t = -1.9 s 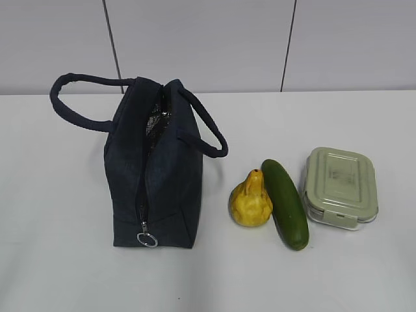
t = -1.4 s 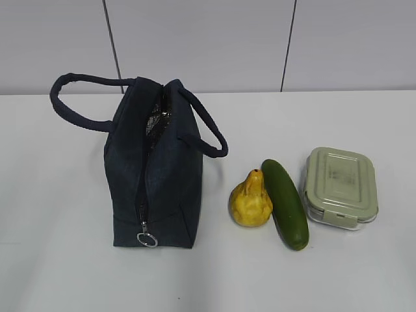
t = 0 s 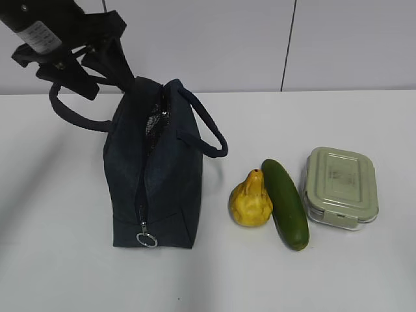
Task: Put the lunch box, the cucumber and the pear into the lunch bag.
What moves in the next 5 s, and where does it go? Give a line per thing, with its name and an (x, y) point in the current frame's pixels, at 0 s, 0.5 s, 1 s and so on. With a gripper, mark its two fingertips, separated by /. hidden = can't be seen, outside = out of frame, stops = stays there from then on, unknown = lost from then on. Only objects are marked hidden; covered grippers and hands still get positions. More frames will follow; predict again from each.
robot's left gripper: (104, 93)/(132, 87) (123, 114)/(144, 109) (131, 115)/(131, 115) (129, 116)/(130, 116) (126, 112)/(126, 112) stops
robot's right gripper: outside outside outside outside outside outside outside (384, 165)/outside (386, 162)/(412, 172) (368, 183)/(391, 197) (364, 190)/(383, 206)

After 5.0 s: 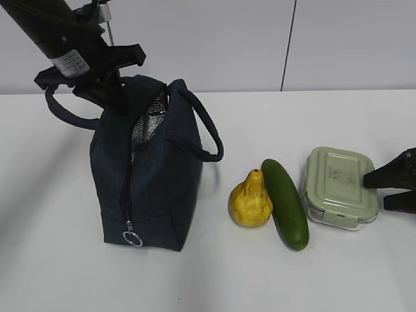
dark blue lunch bag: (146, 163) (146, 163) (146, 163) (146, 162) (147, 161) (148, 159) (151, 153) (155, 151) (153, 147) (145, 147) (141, 150)
green-lidded lunch box: (341, 188) (341, 188) (341, 188) (342, 182) (343, 175) (344, 170) (319, 136) (261, 70) (211, 64) (197, 89) (205, 102)
robot's left gripper: (126, 112)/(126, 112) (126, 112)/(126, 112) (126, 112)/(126, 112) (126, 112)/(126, 112) (126, 112)/(126, 112) (129, 108)/(129, 108) (134, 102)/(134, 102) (140, 100)/(140, 100) (132, 90)/(132, 90) (136, 88)/(136, 88) (141, 88)/(141, 88)
robot's right gripper: (364, 190)/(383, 206) (356, 185)/(370, 202) (356, 192)/(368, 207) (356, 191)/(365, 204) (356, 187)/(364, 199) (358, 170)/(366, 184) (331, 138)/(341, 152) (271, 58)/(283, 76) (219, 48)/(234, 68) (209, 85)/(225, 101) (213, 94)/(233, 106)

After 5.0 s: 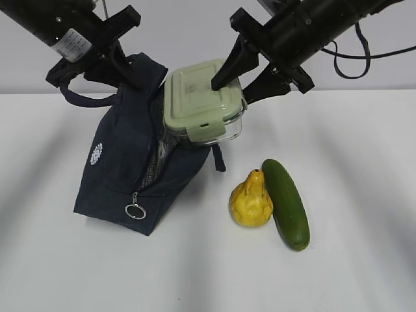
dark blue lunch bag: (141, 150) (144, 148) (139, 148) (130, 149) (122, 150) (117, 151) stops
green-lidded lunch box: (205, 102) (184, 118) (168, 131) (152, 140) (137, 150) (129, 155) stops
green cucumber: (286, 204) (286, 204) (286, 204) (286, 204) (286, 204) (286, 204) (286, 204) (286, 204) (286, 204) (287, 204) (287, 190)
robot's left gripper: (141, 88)/(141, 88) (147, 88)/(147, 87) (146, 87)/(146, 87) (133, 89)/(133, 89) (115, 94)/(115, 94) (111, 97)/(111, 97) stops
robot's right gripper: (213, 94)/(233, 106) (184, 111)/(205, 118) (141, 135)/(163, 141) (131, 136)/(166, 142) (167, 67)/(201, 68) (239, 104)/(274, 92) (291, 190)/(328, 175) (288, 188)/(323, 183) (276, 199)/(308, 195) (270, 206)/(294, 204) (272, 195)/(290, 193)

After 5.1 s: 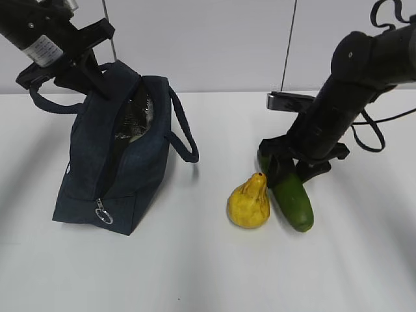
green cucumber: (287, 188) (232, 81) (156, 111) (148, 122) hidden hidden hidden hidden hidden hidden hidden
yellow pear: (249, 202) (249, 202) (249, 202) (249, 202) (249, 202) (249, 202) (249, 202) (249, 202) (248, 202) (248, 201) (238, 156)
robot's left gripper: (111, 97)/(111, 97) (113, 96)/(113, 96) (116, 93)/(116, 93) (118, 93)/(118, 92) (116, 94)/(116, 94) stops
robot's right gripper: (271, 188)/(290, 185) (212, 77)/(231, 85) (130, 106)/(151, 117) (130, 120)/(155, 133) (141, 101)/(174, 107) (218, 96)/(251, 87) (259, 191)/(291, 179) (248, 189)/(277, 182) (242, 193)/(267, 187) (244, 199)/(261, 195) (246, 197)/(259, 194)

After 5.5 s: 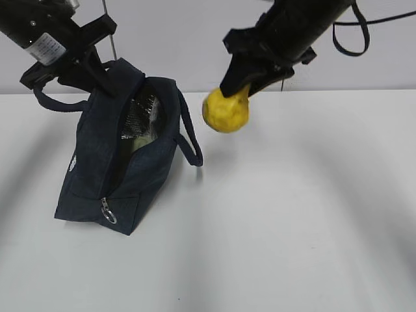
dark blue lunch bag: (120, 150) (120, 150) (120, 150) (121, 150) (121, 150) (127, 145) (167, 133) (196, 129) (196, 137) (196, 143) (197, 149)
yellow pear: (227, 107) (163, 82) (151, 116) (150, 134) (150, 138) (150, 134) (176, 132) (199, 139) (198, 146) (198, 149) (200, 152)
robot's left gripper: (115, 94)/(115, 94) (115, 94)/(115, 94) (115, 95)/(115, 94) (115, 95)/(115, 95) (115, 95)/(115, 95) (115, 94)/(116, 94) (146, 79)/(146, 79) (173, 78)/(173, 78) (173, 89)/(174, 89) (163, 100)/(172, 94) (130, 95)/(148, 81)
robot's right gripper: (223, 94)/(237, 93) (164, 71)/(179, 73) (145, 98)/(167, 99) (163, 94)/(190, 94) (176, 114)/(201, 117) (173, 123)/(175, 123) (201, 84)/(202, 84) (228, 87)/(228, 87) (230, 98)/(230, 98) (224, 95)/(234, 96) (222, 94)/(239, 95)

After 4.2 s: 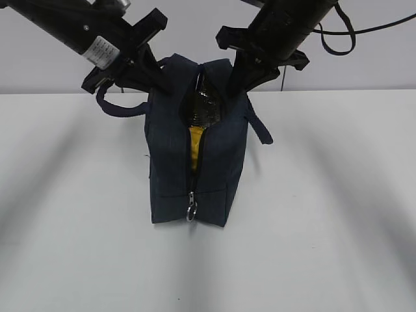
dark blue lunch bag: (196, 139) (196, 145) (197, 149) stops
robot's left gripper: (171, 92)/(172, 91) (151, 104)/(168, 93) (118, 84)/(137, 72) (90, 49)/(111, 35) (58, 60)/(80, 47) (52, 54)/(74, 41) (50, 55)/(71, 43) (45, 58)/(67, 47) stops
robot's right gripper: (229, 98)/(231, 98) (222, 94)/(238, 95) (220, 89)/(238, 90) (183, 45)/(205, 36) (204, 134)/(222, 114) (247, 183)/(266, 163) (263, 181)/(283, 164) (229, 222)/(241, 206) (205, 235)/(215, 221) (199, 236)/(207, 223) (195, 254)/(205, 234)

